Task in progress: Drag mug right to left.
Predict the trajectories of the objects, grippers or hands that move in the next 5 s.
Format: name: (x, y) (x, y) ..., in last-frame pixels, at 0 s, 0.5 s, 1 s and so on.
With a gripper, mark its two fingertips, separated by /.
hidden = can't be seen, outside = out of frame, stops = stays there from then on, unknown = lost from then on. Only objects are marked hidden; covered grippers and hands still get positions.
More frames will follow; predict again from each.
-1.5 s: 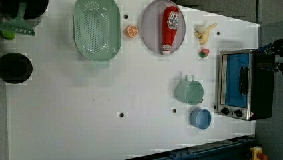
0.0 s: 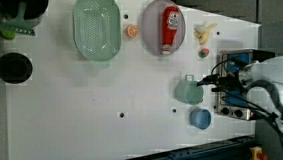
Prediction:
green mug: (190, 91) (190, 91) (192, 92) (192, 92) (188, 91) (177, 91) (164, 91) (153, 88) (142, 88) (126, 89) (126, 89)
robot gripper: (197, 84)/(212, 90) (187, 88)/(199, 90) (183, 90)/(192, 91) (182, 91)/(188, 91) (177, 91)/(182, 91) (164, 90)/(170, 91) (151, 89)/(157, 90) (141, 86)/(146, 86) (128, 88)/(133, 88) (111, 90)/(117, 90) (150, 69)/(158, 75)

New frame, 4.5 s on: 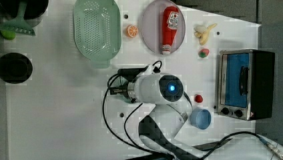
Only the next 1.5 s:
robot gripper: (110, 91)/(115, 91) (149, 70)/(156, 76) (187, 49)/(198, 61) (226, 28)/(239, 47)

